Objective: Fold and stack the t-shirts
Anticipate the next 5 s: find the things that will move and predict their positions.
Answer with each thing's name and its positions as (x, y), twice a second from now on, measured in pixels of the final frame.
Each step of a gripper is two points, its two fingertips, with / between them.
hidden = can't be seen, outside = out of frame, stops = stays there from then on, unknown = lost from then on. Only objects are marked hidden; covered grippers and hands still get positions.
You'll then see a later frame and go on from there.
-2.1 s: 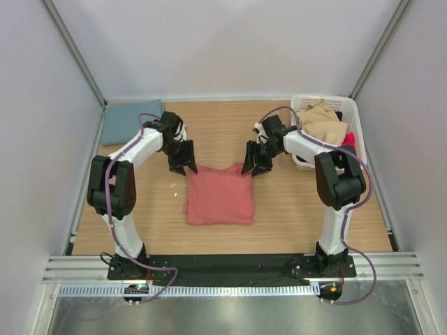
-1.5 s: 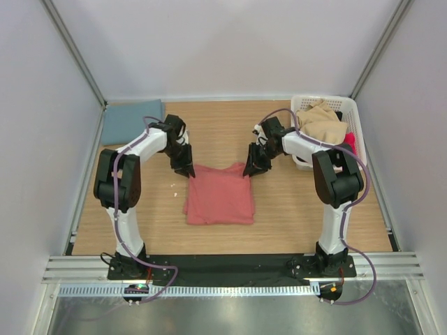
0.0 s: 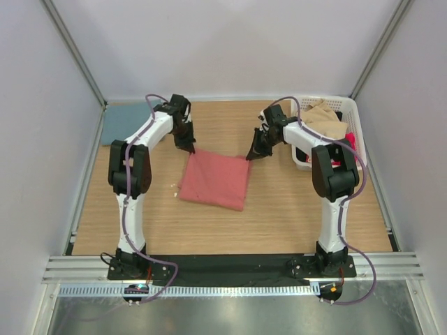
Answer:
folded salmon-red t-shirt: (215, 179) (220, 167) (228, 164) (228, 164) (228, 164) (227, 164) (229, 175) (233, 193) stops
robot's left gripper: (194, 151)/(194, 151) (193, 142)/(197, 141) (187, 135)/(194, 133) (205, 171)/(207, 170) (196, 166)/(208, 164) (209, 139)/(214, 138) (211, 170)/(216, 168) (213, 190)/(222, 189) (203, 183)/(209, 182) (188, 168)/(207, 166) (189, 189)/(208, 187)
robot's right gripper: (248, 159)/(248, 159) (255, 152)/(255, 152) (260, 146)/(270, 147) (236, 176)/(236, 176) (248, 175)/(249, 176) (241, 166)/(242, 166) (244, 189)/(244, 189) (254, 196)/(256, 196) (240, 219)/(240, 219) (240, 205)/(241, 205) (251, 199)/(252, 200)

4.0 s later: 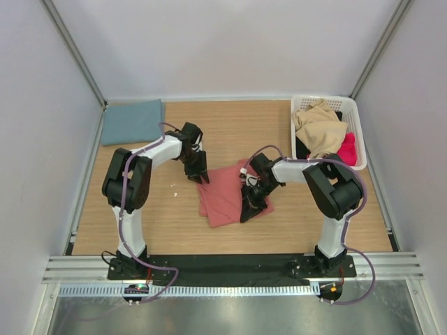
folded salmon-red t-shirt: (233, 193) (233, 193) (233, 193) (238, 193) (243, 194) (241, 194) (228, 192) (214, 181) (196, 168) (169, 143) (160, 127)
robot's left gripper: (203, 183)/(209, 182) (187, 168)/(206, 166) (191, 187)/(209, 185) (206, 179)/(222, 174) (221, 175)/(225, 173) (220, 175)/(221, 175) (206, 167)/(207, 167) (198, 153)/(198, 153) (183, 139)/(183, 139) (162, 114)/(162, 114) (156, 93)/(156, 93)
robot's right gripper: (241, 220)/(242, 221) (239, 203)/(241, 203) (253, 200)/(254, 200) (256, 199)/(257, 199) (258, 201)/(259, 202) (259, 202)/(260, 202) (260, 203)/(261, 204) (260, 204)/(261, 204) (261, 205)/(262, 206) stops

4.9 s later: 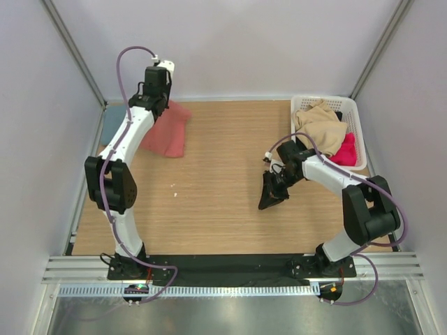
folded salmon-red t-shirt: (162, 128) (152, 121) (143, 115) (141, 117) (138, 120) (134, 122) (131, 123) stops
robot's left gripper: (157, 99)/(158, 99) (147, 90)/(148, 90) (133, 86)/(133, 86) (131, 85)/(131, 85) (129, 91)/(129, 91) (119, 96)/(119, 96) (100, 100)/(116, 101) (129, 83)/(151, 84) (165, 178)/(187, 173) (173, 211)/(184, 201) (184, 215)/(192, 205)
robot's right gripper: (260, 207)/(261, 207) (257, 202)/(258, 202) (256, 202)/(257, 202) (256, 203)/(257, 203) (255, 205)/(256, 206) (252, 200)/(254, 201) (252, 197)/(253, 197) (248, 196)/(250, 197) (257, 208)/(259, 208) (262, 219)/(266, 223) (260, 204)/(268, 215)

